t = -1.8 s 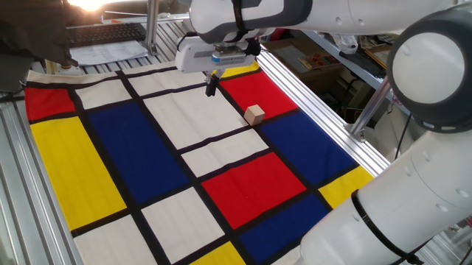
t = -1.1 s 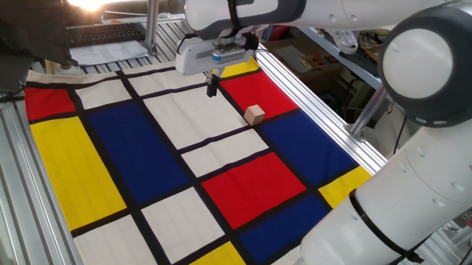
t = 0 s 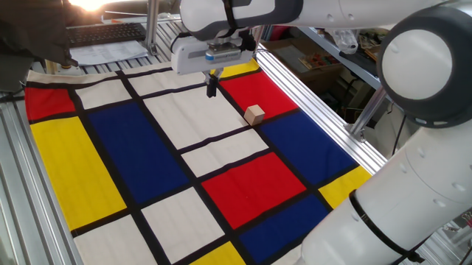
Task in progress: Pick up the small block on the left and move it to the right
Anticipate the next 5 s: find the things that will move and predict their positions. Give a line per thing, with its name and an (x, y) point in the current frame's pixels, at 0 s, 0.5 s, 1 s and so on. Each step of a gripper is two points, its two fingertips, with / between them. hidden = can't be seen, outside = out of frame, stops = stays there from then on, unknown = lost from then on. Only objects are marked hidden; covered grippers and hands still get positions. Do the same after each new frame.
robot gripper: (209, 96)/(214, 96) (209, 100)/(213, 99) (208, 99)/(212, 99) (206, 99)/(211, 99) (206, 97)/(211, 96) (217, 85)/(221, 84) (228, 81)/(232, 80) (235, 80)/(239, 79) (244, 80)/(248, 79) (253, 80)/(256, 79) (256, 82)/(260, 80)

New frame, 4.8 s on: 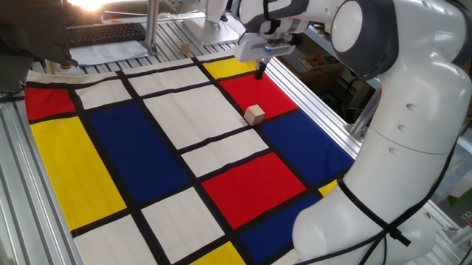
robot gripper: (257, 79)/(260, 79) (254, 85)/(261, 83) (252, 90)/(262, 87) (248, 91)/(265, 88) (246, 92)/(268, 88) (243, 91)/(266, 88) (242, 91)/(266, 87) (244, 95)/(268, 89) (245, 99)/(267, 93) (244, 102)/(265, 96) (243, 105)/(264, 100)

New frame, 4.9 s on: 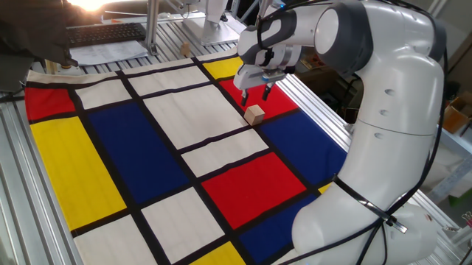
robot gripper: (243, 105)/(264, 99) (244, 108)/(264, 102) (244, 111)/(265, 105) (245, 114)/(265, 107) (246, 116)/(265, 109) (247, 119)/(265, 111) stops

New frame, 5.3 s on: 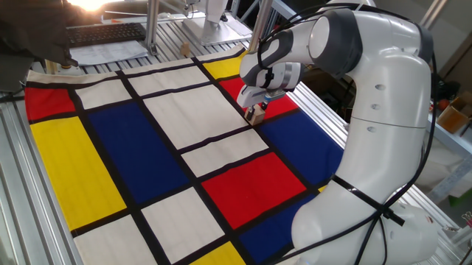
small wooden block: (254, 115) (254, 114) (252, 110) (249, 107) (244, 108) (243, 106) (242, 102) stops
robot gripper: (249, 119)/(262, 113) (248, 118)/(261, 112) (246, 113)/(259, 108) (242, 110)/(256, 105) (238, 111)/(252, 106) (236, 109)/(251, 103) (235, 105)/(250, 99) stops

